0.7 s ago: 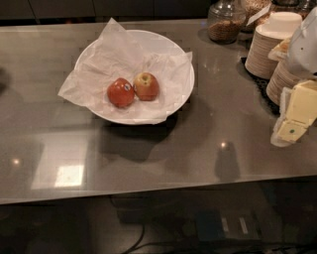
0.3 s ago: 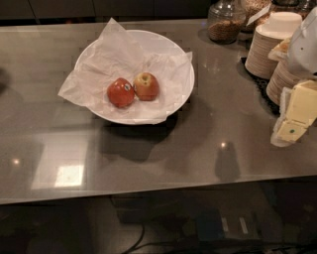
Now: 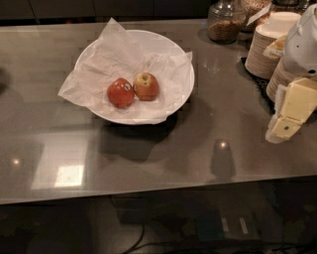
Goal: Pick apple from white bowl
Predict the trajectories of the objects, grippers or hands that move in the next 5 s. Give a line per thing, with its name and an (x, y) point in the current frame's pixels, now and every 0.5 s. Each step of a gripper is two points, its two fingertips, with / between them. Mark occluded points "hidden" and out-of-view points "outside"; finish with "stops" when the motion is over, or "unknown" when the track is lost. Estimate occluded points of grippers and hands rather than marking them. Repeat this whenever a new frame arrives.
robot gripper: (272, 138)/(265, 53) (245, 122)/(234, 43) (227, 111)/(214, 36) (212, 105)/(198, 34) (194, 103)/(181, 38) (192, 104)/(179, 39) (181, 102)/(168, 44) (169, 99)/(154, 51) (161, 97)/(147, 55) (155, 94)/(142, 60) (152, 95)/(140, 66)

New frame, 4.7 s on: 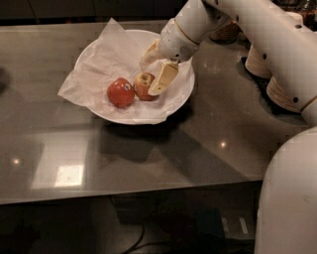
yellow-red apple: (146, 87) (146, 87) (146, 86) (145, 86) (144, 87) (145, 87) (145, 87) (147, 86) (147, 81) (152, 73) (157, 65)
robot gripper: (153, 93)/(141, 64) (152, 95)/(140, 67) (151, 98)/(139, 70) (151, 100)/(138, 73) (148, 102)/(136, 75) (147, 101)/(136, 76) (146, 101)/(136, 76) (148, 100)/(137, 74) (148, 95)/(138, 69) (154, 89)/(143, 60) (160, 83)/(146, 52)

